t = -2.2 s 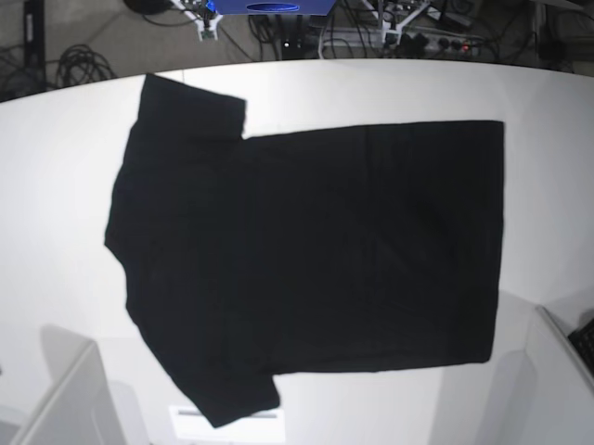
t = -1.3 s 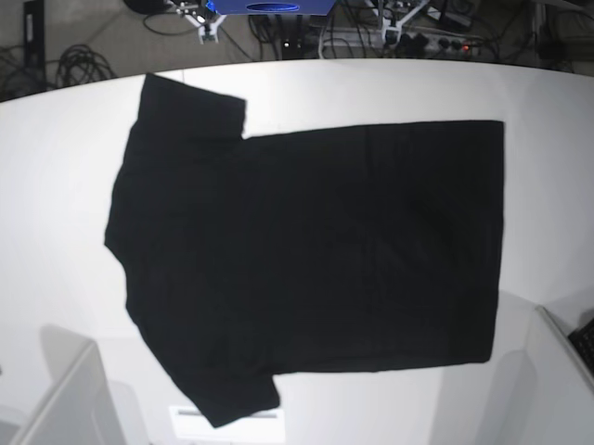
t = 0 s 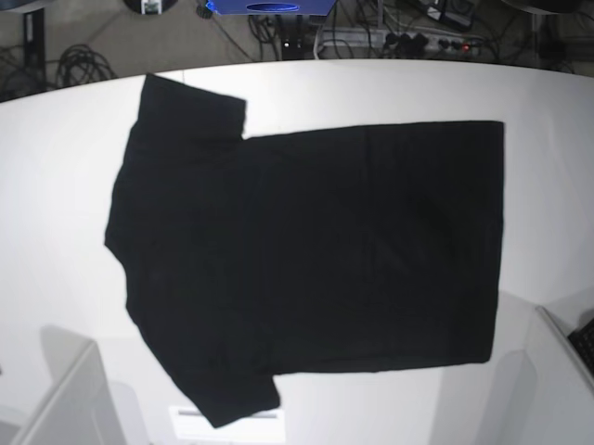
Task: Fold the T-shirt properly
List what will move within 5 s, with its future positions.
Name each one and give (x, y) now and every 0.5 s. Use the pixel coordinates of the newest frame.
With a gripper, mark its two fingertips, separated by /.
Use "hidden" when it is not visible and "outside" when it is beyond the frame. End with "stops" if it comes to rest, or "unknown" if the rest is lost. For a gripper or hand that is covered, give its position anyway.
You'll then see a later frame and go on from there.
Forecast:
black T-shirt: (301, 248) (301, 248) (301, 248) (301, 248) (301, 248) (301, 248) (301, 248) (301, 247) (301, 238) (301, 229) (302, 218)
robot's left gripper: outside (437, 12)/(437, 12) (483, 61)/(483, 61) (496, 81)/(487, 80) (500, 90)/(474, 90) (514, 104)/(491, 108) (518, 112)/(502, 121) (515, 130)/(502, 142) (500, 140)/(489, 153) (485, 140)/(485, 140) (495, 104)/(494, 104)
robot's right gripper: outside (114, 20)/(114, 20) (108, 97)/(95, 93) (104, 165)/(94, 156) (114, 156)/(106, 144) (146, 149)/(138, 137) (154, 136)/(154, 136) (158, 136)/(158, 136) (151, 133)/(151, 133) (145, 131)/(144, 131) (143, 106)/(143, 106)

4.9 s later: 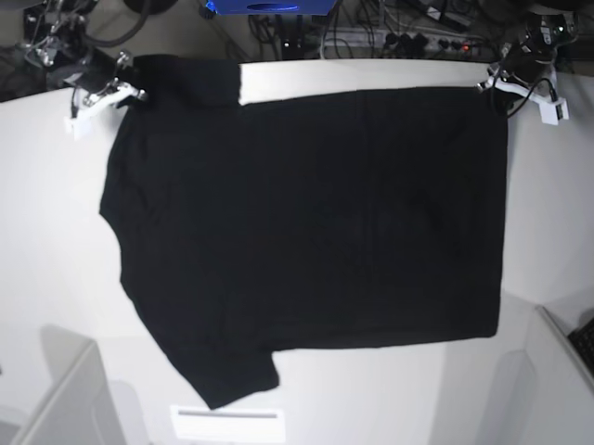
black T-shirt: (301, 222) (304, 213) (306, 221) (308, 231) (309, 245) (309, 250) (309, 254) stops
robot's left gripper: (494, 112)/(493, 112) (491, 101)/(490, 101) (490, 136)/(489, 136) (494, 153)/(493, 154) (500, 171)/(499, 172) (501, 177)/(500, 178) (514, 193)/(513, 194) (514, 195)/(514, 196) (514, 197)/(514, 198) (519, 193)/(510, 204) (533, 195)/(517, 214)
robot's right gripper: (144, 112)/(144, 111) (141, 123)/(141, 123) (141, 175)/(141, 175) (145, 190)/(144, 189) (162, 217)/(161, 217) (161, 230)/(161, 230) (163, 247)/(163, 246) (169, 254)/(169, 254) (173, 259)/(173, 258) (180, 257)/(169, 249) (164, 279)/(142, 261)

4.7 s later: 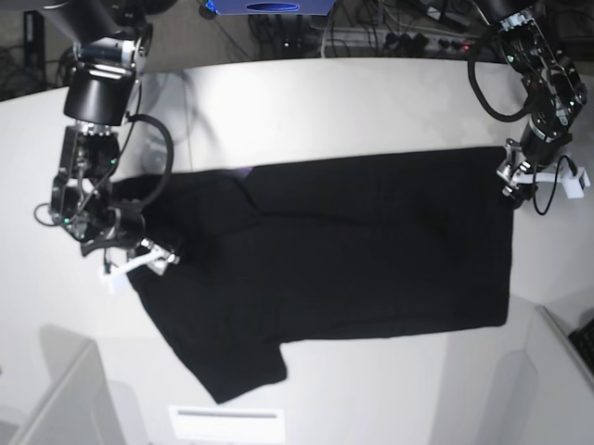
black T-shirt: (310, 256) (310, 256) (310, 256) (310, 256) (310, 256) (310, 256) (311, 254) (315, 238) (319, 211) (322, 196) (325, 181)
robot's left gripper: (522, 189)/(507, 208) (561, 195)/(543, 213) (553, 130)/(537, 148) (536, 121)/(522, 139) (518, 155)/(505, 173) (502, 170)/(498, 175) (499, 170)/(498, 171) (510, 147)/(509, 148) (513, 120)/(511, 121) (516, 103)/(514, 103) (515, 96)/(514, 97)
robot's right gripper: (186, 264)/(162, 244) (115, 273)/(99, 251) (119, 192)/(110, 163) (120, 203)/(112, 174) (119, 205)/(111, 176) (121, 214)/(114, 186) (121, 196)/(120, 194) (125, 178)/(124, 176) (130, 131)/(129, 129) (125, 110)/(125, 108) (126, 100)/(125, 98)

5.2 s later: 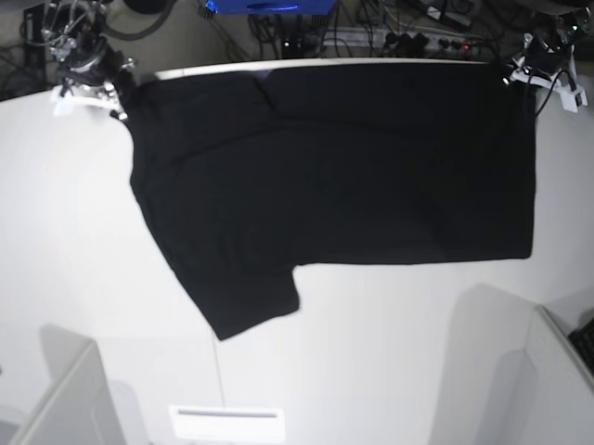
robot's left gripper: (523, 93)/(522, 94) (547, 85)/(522, 102) outside/(583, 123) (588, 117)/(588, 117) (589, 112)/(589, 112) (589, 112)/(589, 112) (589, 112)/(589, 112) (588, 112)/(588, 112) outside/(583, 156) (586, 212)/(558, 224) (563, 242)/(536, 255)
robot's right gripper: (125, 108)/(124, 106) (121, 114)/(117, 104) (140, 202)/(134, 192) (172, 265)/(166, 255) (175, 316)/(149, 295) (209, 308)/(180, 295) (208, 302)/(186, 291) (213, 299)/(197, 292) (202, 292)/(202, 292) stops

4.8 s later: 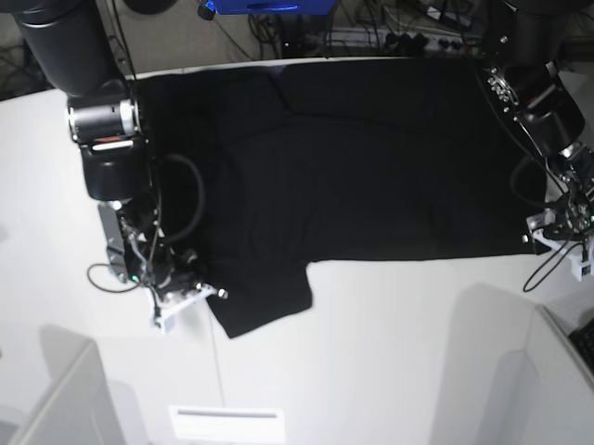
black T-shirt: (336, 172) (336, 172) (336, 172) (334, 174) (329, 174) (325, 167) (322, 153) (323, 142) (325, 134) (326, 130) (327, 127)
robot's left gripper: (564, 237)/(535, 247) (551, 241)/(523, 250) (543, 243)/(531, 248) (521, 252)/(519, 253) (528, 249)/(526, 249) (526, 227)/(524, 227) (538, 207)/(537, 207) (538, 190)/(537, 190) (534, 177)/(533, 177) (545, 156)/(543, 156) (542, 136)/(541, 135)
robot's right gripper: (203, 293)/(203, 293) (203, 293)/(203, 293) (203, 293)/(202, 292) (190, 300)/(190, 299) (180, 302)/(180, 302) (158, 282)/(158, 281) (157, 258)/(156, 258) (155, 234)/(155, 234) (139, 208)/(139, 208) (148, 187)/(148, 187) (132, 167)/(132, 167)

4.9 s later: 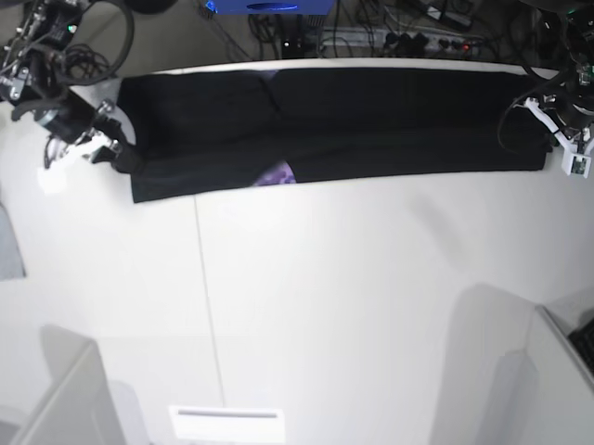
black T-shirt: (327, 127) (327, 127) (327, 127) (327, 127) (327, 127) (324, 136) (309, 162) (290, 180) stops
robot's left gripper: (545, 142)/(543, 142) (541, 130)/(539, 130) (541, 129)/(540, 128) (572, 133)/(538, 126) (548, 121)/(547, 121) (513, 111)/(513, 111) (477, 161)/(477, 161) (479, 187)/(479, 187) (526, 171)/(526, 171) (538, 161)/(500, 165) (502, 171)/(478, 175)
robot's right gripper: (131, 178)/(131, 177) (133, 155)/(133, 154) (138, 142)/(138, 141) (136, 149)/(120, 134) (164, 148)/(164, 148) (163, 148)/(163, 148) (132, 182)/(132, 182) (116, 194)/(116, 194) (128, 210)/(128, 210) (183, 191)/(183, 191) (196, 187)/(196, 187)

